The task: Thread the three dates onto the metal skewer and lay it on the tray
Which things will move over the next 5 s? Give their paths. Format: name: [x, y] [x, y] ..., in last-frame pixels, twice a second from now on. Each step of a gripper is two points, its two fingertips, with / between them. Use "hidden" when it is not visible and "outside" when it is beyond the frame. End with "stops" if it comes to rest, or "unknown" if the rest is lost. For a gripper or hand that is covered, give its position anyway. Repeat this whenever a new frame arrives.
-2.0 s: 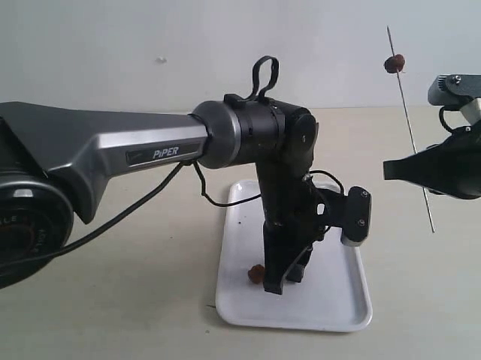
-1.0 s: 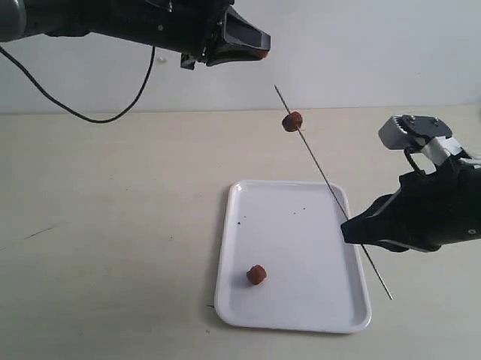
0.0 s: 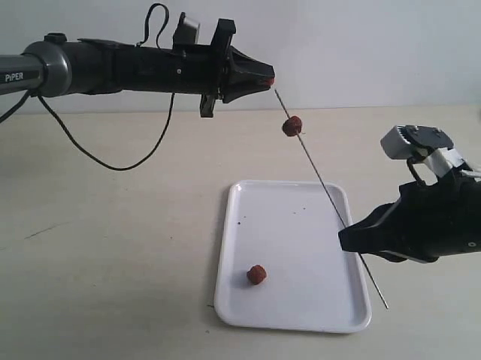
thin metal skewer: [331, 199] [333, 197] [334, 196] [335, 194] [337, 194] [340, 189] [340, 172] [344, 163] [343, 165] [343, 167] [348, 169]
dark red date: [292, 126] [294, 124] [295, 123] [297, 121] [301, 119] [306, 114] [315, 111] [329, 122] [329, 134] [328, 139] [333, 142]
red date: [266, 80] [271, 80] [275, 80] [281, 81] [289, 85] [299, 89] [314, 100] [327, 111] [323, 118] [321, 122] [326, 125]
robot's left gripper: [272, 83]/[277, 73] [282, 86]/[287, 76] [282, 86]/[288, 75] [283, 83]/[288, 72] [284, 88]/[290, 78] [304, 91]/[310, 82] [322, 102]/[328, 93] [336, 112]/[344, 103] [298, 130]/[319, 115] [256, 193]/[268, 201] [249, 207]/[254, 230]
robot's right gripper: [339, 241]/[340, 240] [339, 237]/[340, 236] [341, 235]/[342, 235] [341, 235]/[342, 235] [342, 233]/[343, 233] [340, 225]/[341, 225] [340, 215]/[342, 215] [345, 205]/[346, 205] [346, 202]/[347, 202] [346, 204]/[347, 204] [347, 209]/[348, 209]

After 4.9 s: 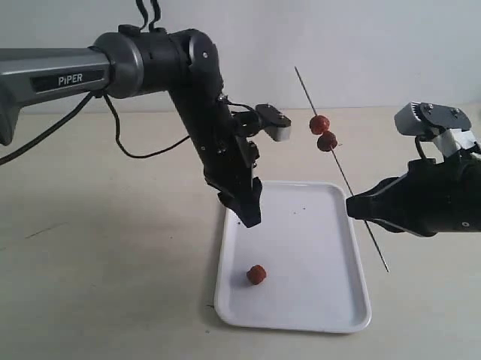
thin metal skewer: [342, 169] [373, 168] [380, 168] [381, 169] [381, 169] [381, 169] [381, 169] [381, 169] [372, 171] [355, 184] [337, 190]
dark red date: [327, 142] [359, 142] [367, 142] [368, 142] [368, 142] [368, 142] [368, 142] [368, 142] [358, 145] [340, 156] [320, 163]
red date: [319, 124] [353, 125] [361, 126] [362, 126] [362, 126] [362, 126] [362, 126] [362, 126] [352, 128] [332, 139] [312, 145]
reddish-brown date: [256, 274] [256, 274] hidden hidden hidden hidden hidden [257, 271] [274, 216] [284, 86] [278, 51]
robot's left gripper: [247, 208]/[257, 227] [249, 251]/[238, 278] [265, 263]/[249, 290] [264, 261]/[247, 287] [269, 267]/[252, 292] [262, 268]/[244, 293] [259, 271]/[245, 289] [257, 277]/[250, 286] [269, 211]/[267, 221] [298, 77]/[303, 77] [283, 58]/[288, 51]
robot's right gripper: [347, 207]/[348, 207] [378, 204]/[379, 204] [384, 203]/[385, 203] [384, 204]/[385, 204] [384, 204]/[385, 204] [384, 204]/[385, 204] [384, 204]/[385, 204] [384, 204]/[385, 204] [375, 207]/[376, 207] [361, 220]/[362, 220] [343, 227]/[344, 227]

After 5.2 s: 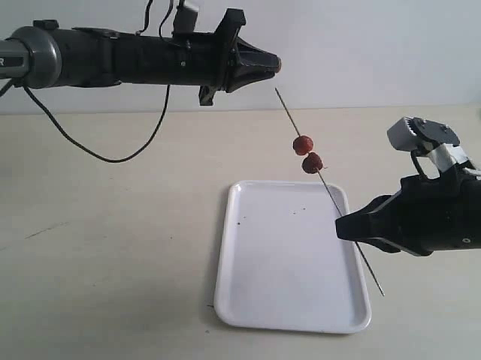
thin metal skewer: [329, 191] [327, 191] [326, 190] [327, 187] [329, 183] [331, 182] [331, 182] [331, 182] [330, 182] [329, 182] [327, 175]
dark red date: [312, 164] [310, 163] [309, 161] [310, 157] [312, 154] [315, 154] [315, 153] [314, 153] [313, 152] [313, 153] [310, 147]
red date: [303, 146] [300, 145] [299, 142] [301, 139] [303, 136] [305, 135] [305, 134] [305, 134] [304, 134] [304, 135] [303, 129]
reddish-brown date: [274, 65] [261, 74] [272, 74] [274, 75] [274, 76] [274, 75] [274, 73] [274, 73] [274, 73] [274, 73] [275, 67]
robot's left gripper: [274, 71]/[279, 64] [264, 79]/[267, 71] [275, 80]/[279, 72] [277, 82]/[280, 73] [277, 83]/[280, 75] [277, 81]/[280, 73] stops
robot's right gripper: [336, 229]/[337, 229] [333, 229]/[334, 229] [332, 227]/[333, 227] [334, 219]/[335, 219] [335, 219]/[335, 219] [339, 217]/[340, 217] [339, 217]/[340, 217] [337, 217]/[338, 216] [337, 217]/[338, 217] [334, 219]/[335, 219] [331, 213]/[332, 213]

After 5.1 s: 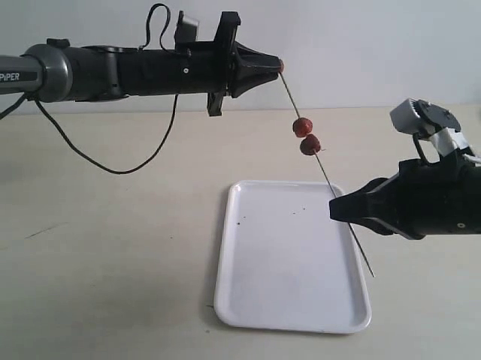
thin metal skewer: [326, 174] [328, 175] [328, 157] [333, 139] [334, 146] [332, 168] [329, 191] stops
dark red date: [310, 146] [313, 142] [318, 131] [328, 129] [330, 141] [327, 163] [324, 184] [323, 184] stops
red date: [302, 128] [308, 124] [313, 112] [325, 112] [327, 125] [323, 148] [319, 171] [317, 172] stops
reddish-brown date: [276, 66] [292, 68] [302, 70] [320, 88] [323, 109] [317, 133] [311, 157] [310, 157] stops
robot's left gripper: [281, 75]/[284, 67] [300, 80]/[304, 72] [307, 84]/[311, 76] [329, 105]/[334, 98] [325, 115]/[341, 91] [277, 108]/[278, 108] [196, 73]/[196, 73] [35, 59]/[35, 60] outside outside outside
robot's right gripper: [329, 208]/[330, 208] [325, 206]/[326, 206] [326, 193]/[327, 193] [329, 171]/[330, 171] [328, 173]/[329, 173] [336, 199]/[337, 199] [333, 223]/[335, 223] stops

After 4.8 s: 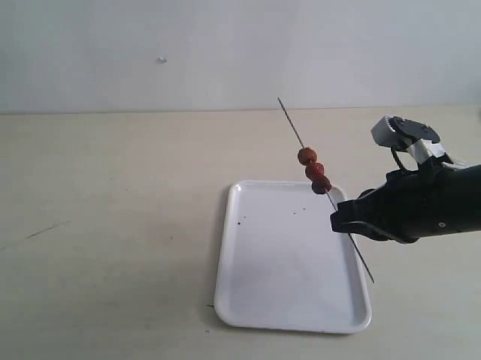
thin metal skewer: [326, 190] [325, 196] [315, 214] [309, 225] [303, 236] [299, 243] stops
dark red date: [321, 184] [320, 190] [312, 207] [307, 217] [301, 228] [298, 234] hidden [295, 235] stops
red date: [315, 171] [315, 177] [307, 193] [303, 204] [299, 216] [297, 223] hidden [296, 223] stops
reddish-brown date: [307, 156] [308, 163] [303, 180] [300, 192] [297, 204] [296, 211] stops
robot's right gripper: [331, 223]/[332, 223] [331, 223]/[332, 223] [308, 250]/[309, 250] [303, 265]/[305, 265] [298, 269]/[299, 269] [290, 271]/[305, 274] [276, 250]/[304, 256] [330, 232]/[330, 232] outside outside outside

